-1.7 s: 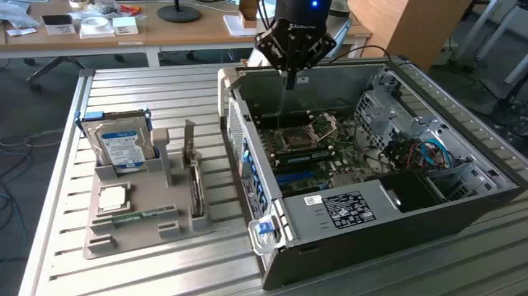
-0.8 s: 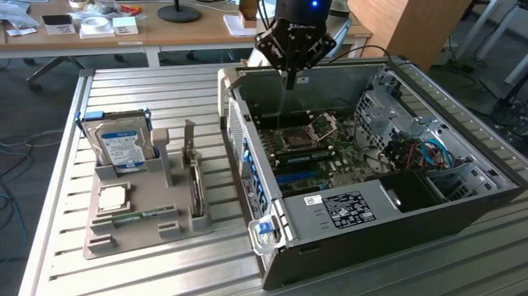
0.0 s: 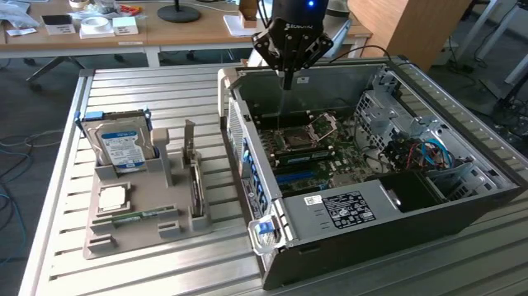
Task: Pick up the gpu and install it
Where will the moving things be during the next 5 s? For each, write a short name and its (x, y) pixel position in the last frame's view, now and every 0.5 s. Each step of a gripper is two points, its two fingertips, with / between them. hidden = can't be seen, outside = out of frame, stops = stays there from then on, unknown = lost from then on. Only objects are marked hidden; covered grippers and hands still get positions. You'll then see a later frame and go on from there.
gripper: (285, 87)/(285, 87) (282, 87)/(281, 87) (278, 88)/(277, 88) (273, 88)/(273, 88) (269, 88)/(269, 88) (265, 89)/(265, 89) (260, 89)/(260, 89) (256, 89)/(256, 89) (250, 90)/(250, 90) (245, 90)/(245, 90) (239, 90)/(239, 90)

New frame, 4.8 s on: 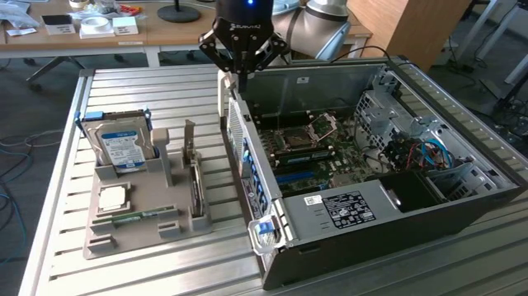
gripper: (242, 90)/(241, 90) (235, 91)/(235, 91) (227, 91)/(227, 91) (219, 92)/(219, 92) (213, 93)/(212, 93) (205, 93)/(205, 93) (198, 94)/(198, 94) (192, 94)/(191, 94) (188, 95)/(188, 95) stops

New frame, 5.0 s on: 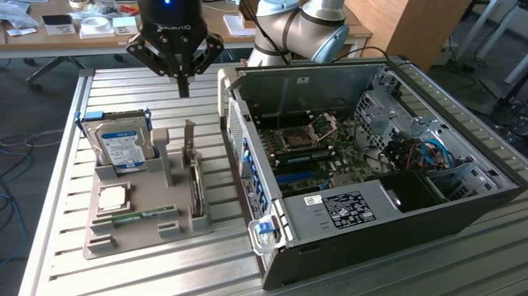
gripper: (185, 95)/(185, 95) (184, 97)/(184, 97) (184, 100)/(183, 100) (184, 104)/(184, 104) (185, 108)/(185, 108) (186, 112)/(185, 112) (186, 115)/(186, 116) (187, 118)/(186, 118) stops

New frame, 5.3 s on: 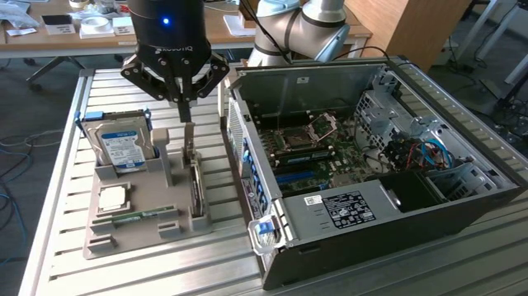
gripper: (187, 120)/(186, 120) (187, 120)/(186, 120) (189, 120)/(184, 120) (196, 119)/(177, 121) (198, 120)/(175, 121) (198, 124)/(176, 126) (199, 128)/(177, 130) (199, 133)/(178, 134) (200, 137)/(179, 138) (201, 140)/(180, 142) (201, 143)/(181, 145)

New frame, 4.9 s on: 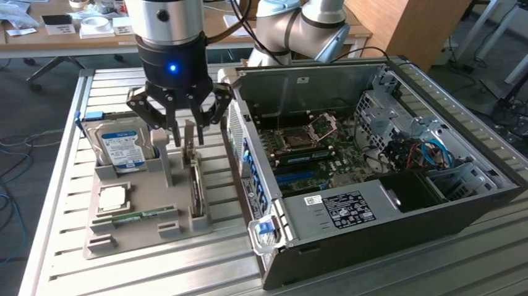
gripper: (201, 142)/(180, 144) (202, 146)/(181, 148) (202, 150)/(182, 152) (203, 153)/(183, 155) (203, 157)/(184, 159) (203, 159)/(184, 162) (203, 161)/(184, 163) (204, 161)/(184, 163) (207, 160)/(180, 163) (207, 164)/(181, 167) (208, 167)/(182, 170)

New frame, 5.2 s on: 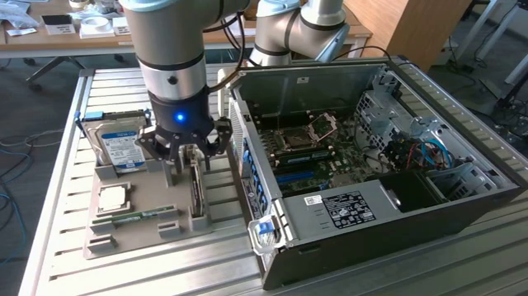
gripper: (208, 168)/(182, 171) (208, 171)/(183, 174) (208, 173)/(183, 176) (208, 176)/(184, 179) (209, 178)/(184, 181) (209, 179)/(184, 183) stops

